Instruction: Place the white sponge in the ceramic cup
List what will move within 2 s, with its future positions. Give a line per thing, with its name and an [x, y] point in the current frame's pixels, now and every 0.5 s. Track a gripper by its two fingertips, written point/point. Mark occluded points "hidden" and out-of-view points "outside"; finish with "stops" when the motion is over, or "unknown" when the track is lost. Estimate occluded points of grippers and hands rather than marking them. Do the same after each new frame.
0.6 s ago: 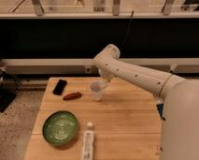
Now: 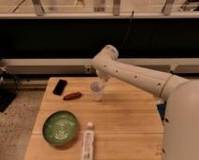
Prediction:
white sponge: [102, 82] [99, 83] [98, 85] [97, 86] [95, 86]
robot's right gripper: [104, 81]/[102, 81] [103, 82]/[98, 80] [106, 86]/[90, 79] [106, 86]/[88, 79] [108, 86]/[90, 77]

